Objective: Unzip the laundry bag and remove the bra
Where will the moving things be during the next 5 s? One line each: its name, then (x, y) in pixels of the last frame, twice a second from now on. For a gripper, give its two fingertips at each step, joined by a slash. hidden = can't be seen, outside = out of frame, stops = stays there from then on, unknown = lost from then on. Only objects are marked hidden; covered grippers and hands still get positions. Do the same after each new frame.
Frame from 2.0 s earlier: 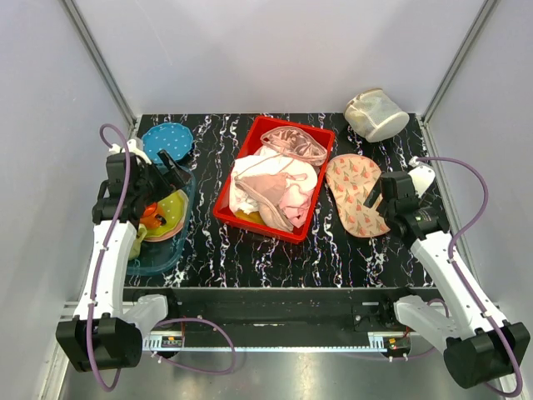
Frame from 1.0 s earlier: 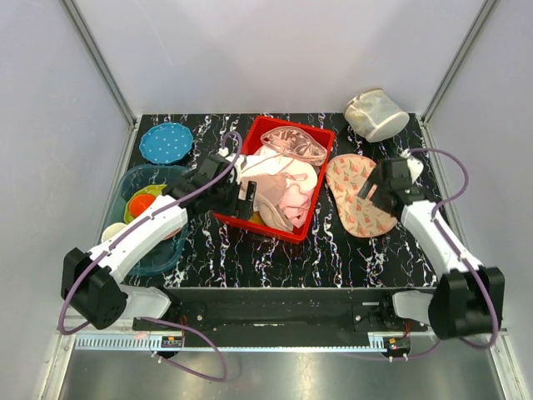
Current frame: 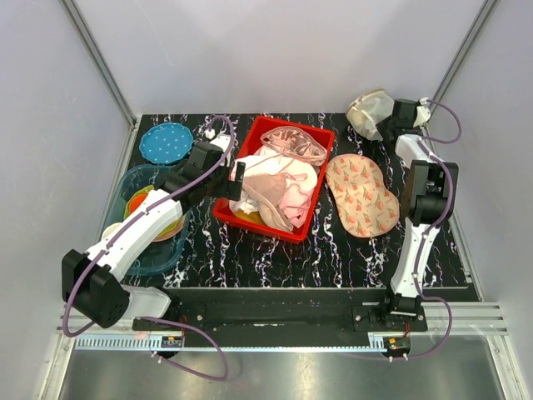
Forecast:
white mesh laundry bag: (375, 115) (384, 134) (343, 208) (341, 219) (340, 224) (342, 221) (351, 217) (354, 213) (348, 209) (347, 209) (350, 203)
robot's left gripper: (211, 183)/(239, 190) (230, 181)/(256, 187) (238, 189)/(262, 195) (242, 195)/(265, 199) (243, 197)/(266, 200) (266, 196)/(288, 207) (301, 199)/(317, 227) (322, 200)/(335, 231) (327, 198)/(340, 228) (332, 204)/(334, 209) (333, 209)/(333, 209)
robot's right gripper: (382, 127)/(382, 127) (393, 143)/(393, 143) (366, 197)/(383, 214) (346, 205)/(367, 216) (314, 207)/(336, 215) (349, 200)/(349, 200) (363, 200)/(363, 200) (359, 197)/(359, 197) (355, 193)/(355, 193) (355, 193)/(355, 193) (357, 193)/(365, 202)

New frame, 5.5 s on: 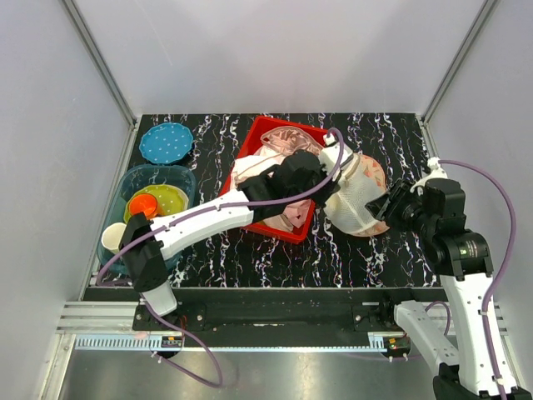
white mesh laundry bag: (354, 198) (342, 224) (346, 228) (343, 229) (343, 229) (339, 233) (331, 233) (330, 237) (333, 232) (358, 228) (391, 247)
robot's left gripper: (339, 189)/(339, 189) (340, 206)/(340, 206) (342, 209)/(342, 209) (340, 210)/(340, 210) (340, 210)/(340, 210) (339, 212)/(339, 212) (331, 215)/(331, 215) (322, 221)/(322, 221) (328, 218)/(328, 218) (333, 193)/(343, 224) (362, 209)/(371, 242)
robot's right gripper: (368, 204)/(379, 210) (357, 203)/(365, 206) (345, 197)/(354, 200) (343, 205)/(351, 208) (352, 206)/(352, 206) (375, 207)/(375, 207) (369, 198)/(386, 208) (354, 184)/(369, 200) (349, 206)/(349, 208) (379, 205)/(379, 205) (395, 220)/(395, 220)

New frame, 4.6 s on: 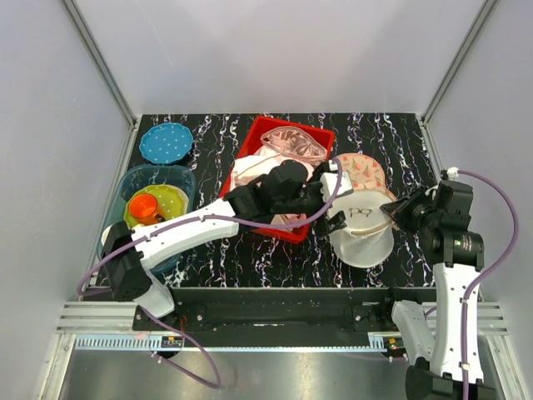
white mesh laundry bag: (361, 227) (391, 247) (388, 245) (373, 251) (343, 249) (346, 255) (346, 257) (344, 255) (349, 247) (371, 224) (365, 232)
robot's left gripper: (337, 194)/(347, 226) (367, 216)/(376, 248) (385, 228)/(389, 241) (365, 229)/(365, 229) (355, 227)/(355, 227) (357, 227)/(357, 227) (357, 229)/(357, 229) (345, 225)/(345, 225) (342, 215)/(342, 215) (345, 155)/(361, 177) (342, 194)/(360, 191)
robot's right gripper: (384, 208)/(384, 208) (395, 220)/(395, 220) (395, 219)/(395, 219) (381, 211)/(392, 223) (367, 210)/(373, 214) (357, 229)/(363, 233) (358, 236)/(360, 237) (369, 235)/(369, 235) (372, 224)/(372, 224) (372, 215)/(372, 215) (367, 222)/(367, 222)

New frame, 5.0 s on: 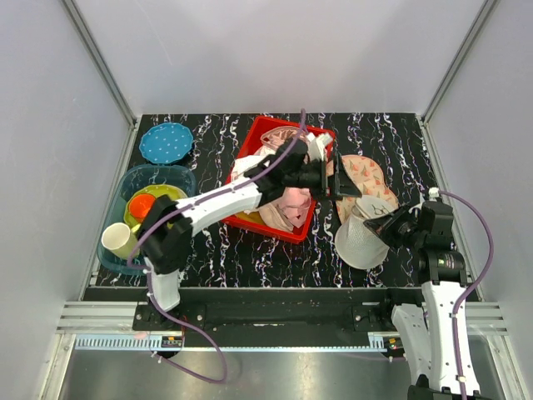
white mesh laundry bag: (364, 233) (364, 233) (364, 233) (363, 225) (356, 204) (354, 209) (352, 213) (352, 214) (351, 211) (353, 207) (364, 206)
robot's left gripper: (343, 200)/(361, 195) (348, 227)/(368, 215) (359, 220)/(363, 217) (348, 205)/(348, 205) (352, 174)/(352, 174) (333, 180)/(350, 174) (332, 205)/(353, 200) (333, 215)/(355, 208) (348, 206)/(348, 206) (355, 171)/(355, 171) (354, 177)/(354, 177)
robot's right gripper: (366, 223)/(366, 223) (367, 224)/(367, 224) (366, 228)/(366, 228) (368, 233)/(368, 233) (369, 226)/(369, 226) (362, 229)/(362, 229) (362, 224)/(362, 224) (360, 228)/(360, 228) (360, 232)/(360, 232) (367, 241)/(367, 241) (370, 238)/(370, 238)

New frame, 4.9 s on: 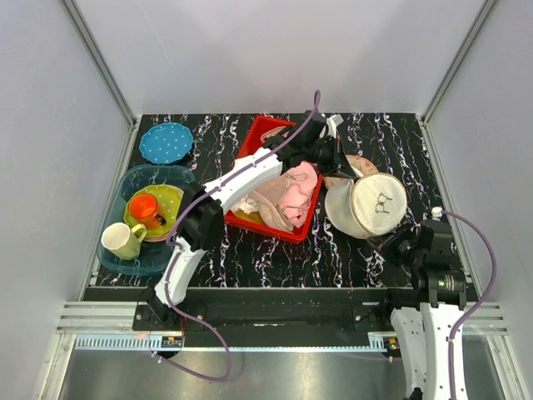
white mesh laundry bag: (366, 206) (355, 208) (355, 208) (357, 210) (363, 214) (365, 207) (364, 227) (361, 240) (363, 241) (363, 237) (362, 242)
yellow bra with black straps: hidden (352, 212) (352, 212) (355, 213) (363, 214) (372, 203) (370, 221) (367, 236) (369, 233) (376, 222) (382, 224)
robot's left gripper: (355, 176)/(355, 176) (333, 178)/(354, 175) (337, 210)/(361, 210) (352, 213)/(354, 213) (346, 192)/(346, 192) (373, 184)/(373, 184) (368, 214)/(368, 214) (361, 225)/(361, 225) (362, 226)/(362, 226) (379, 210)/(379, 210) (358, 236)/(358, 236)
robot's right gripper: (369, 240)/(369, 240) (368, 232)/(368, 232) (366, 227)/(366, 227) (366, 228)/(366, 228) (375, 234)/(375, 234) (382, 222)/(396, 236) (386, 213)/(392, 218) (367, 224)/(378, 236) (365, 237)/(365, 237) (405, 175)/(405, 175) (415, 163)/(415, 163)

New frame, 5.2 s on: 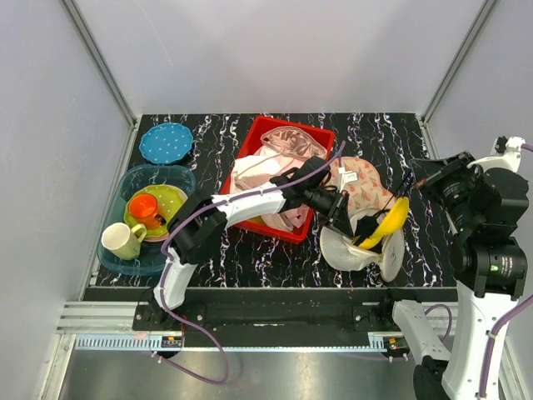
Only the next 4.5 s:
yellow bra with black straps: (385, 225) (400, 197) (392, 178) (380, 165) (371, 163) (369, 171) (357, 164) (326, 126) (283, 105) (272, 111)
robot's left gripper: (353, 237)/(353, 237) (345, 233)/(348, 234) (325, 206)/(340, 208) (308, 153)/(322, 166) (331, 123)/(345, 142) (377, 137)/(384, 148) (367, 119)/(367, 119) (322, 51)/(322, 51) (277, 32)/(277, 32) (290, 99)/(290, 99)
robot's right gripper: (414, 160)/(414, 160) (441, 103)/(441, 103) (422, 67)/(422, 67) (405, 50)/(405, 50) (385, 64)/(385, 64) (379, 68)/(379, 68) (383, 75)/(398, 88) (409, 105)/(432, 116) (395, 121)/(418, 134) (390, 127)/(413, 141)

